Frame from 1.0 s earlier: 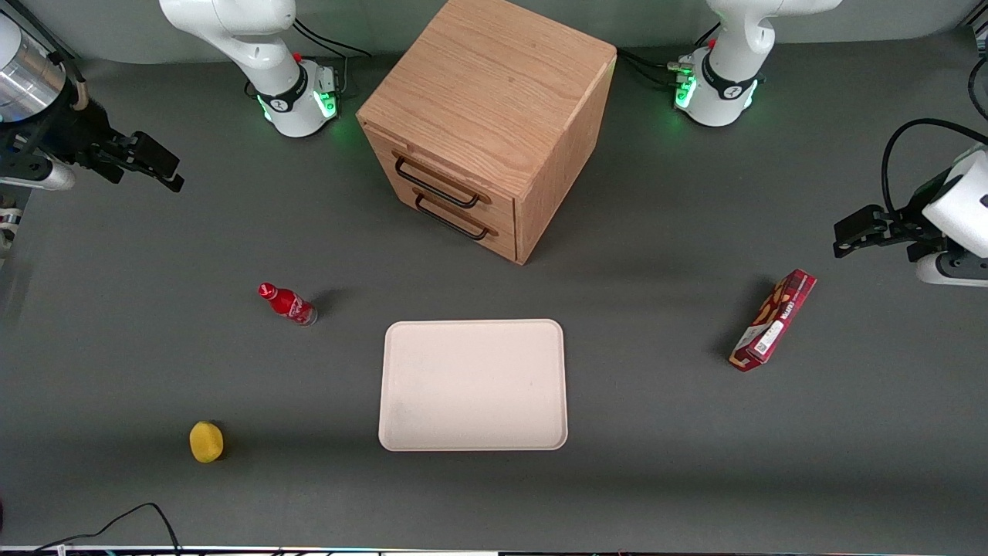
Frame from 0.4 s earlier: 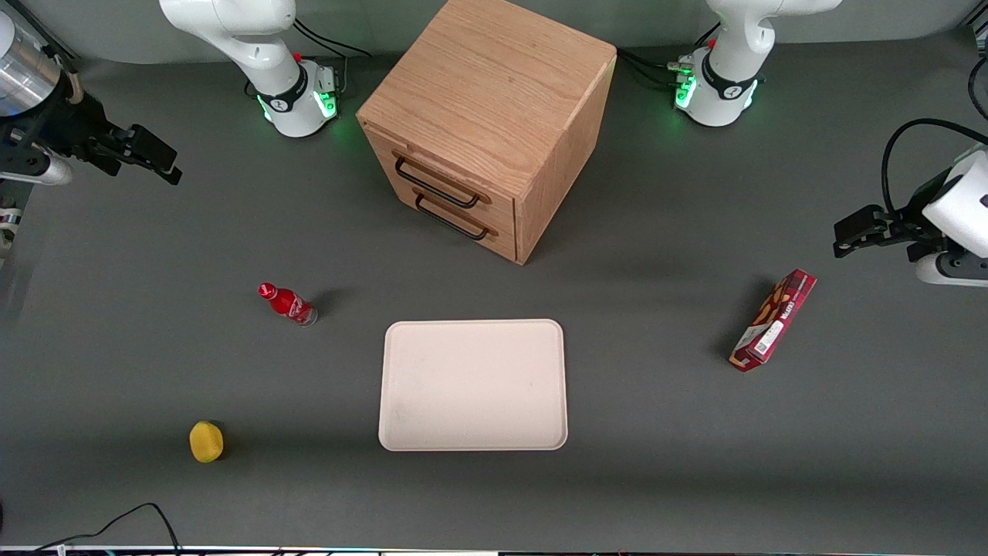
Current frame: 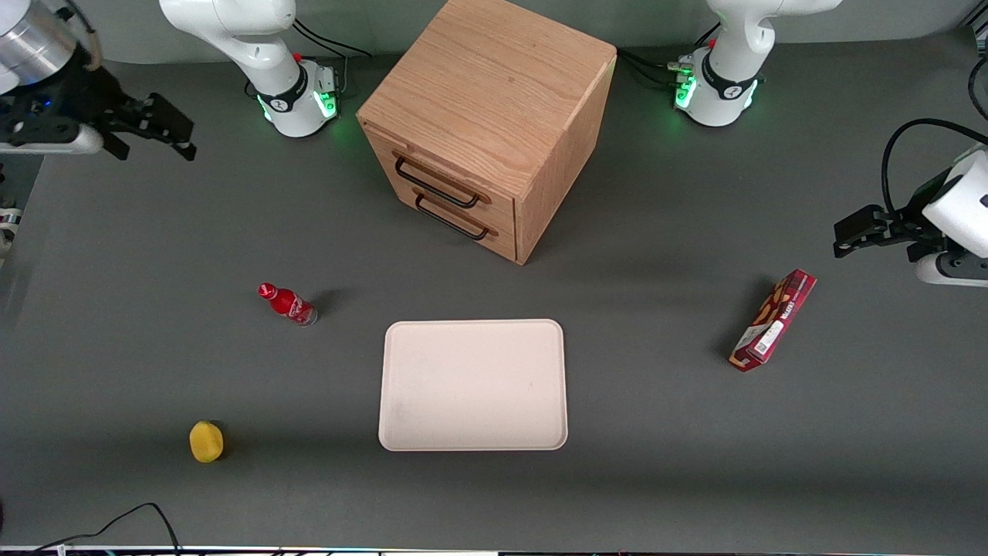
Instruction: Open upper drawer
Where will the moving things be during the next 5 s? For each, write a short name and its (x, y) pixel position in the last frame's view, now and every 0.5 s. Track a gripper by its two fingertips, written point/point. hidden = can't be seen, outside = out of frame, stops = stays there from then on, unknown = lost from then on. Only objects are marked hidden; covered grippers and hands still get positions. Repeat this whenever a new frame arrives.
wooden upper drawer with black handle: (469, 133) (469, 133) (469, 133) (469, 133) (469, 133) (469, 133) (469, 133) (468, 135) (465, 139) (463, 144) (454, 157)
gripper: (130, 156)/(192, 156) (237, 151)/(297, 134) (339, 179)/(383, 137) (375, 221)/(399, 171) (395, 237)/(418, 192) (408, 231)/(430, 187) (414, 224)/(436, 180) (415, 227)/(437, 185) (414, 228)/(436, 186) (402, 241)/(424, 199) (393, 257)/(416, 214)

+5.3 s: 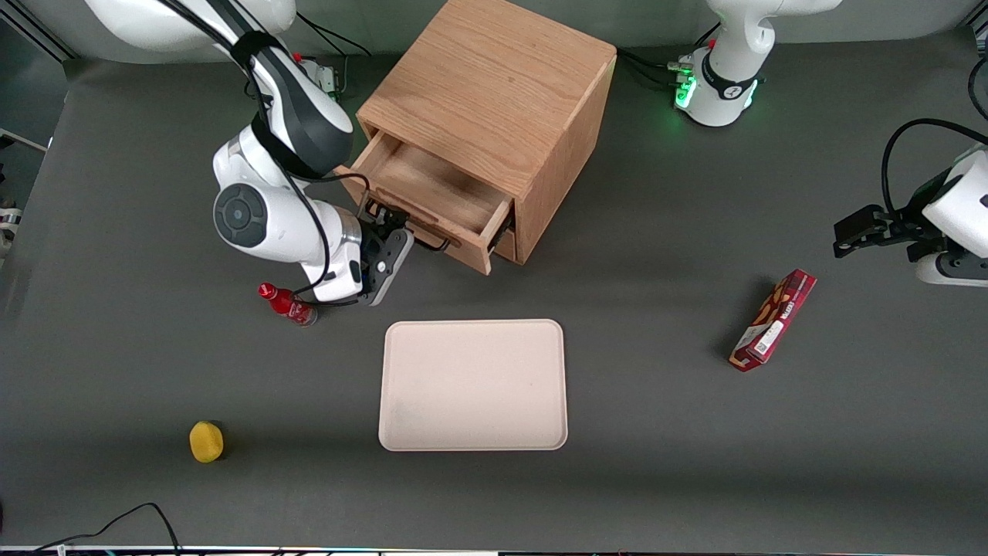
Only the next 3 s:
wooden upper drawer with black handle: (446, 168) (435, 185) (425, 201) (416, 215) (409, 225) stops
gripper: (386, 275)/(410, 233) (376, 291)/(400, 250) (357, 310)/(381, 268) (342, 323)/(366, 281) (327, 332)/(351, 288) (302, 323)/(328, 276) (242, 278)/(287, 231)

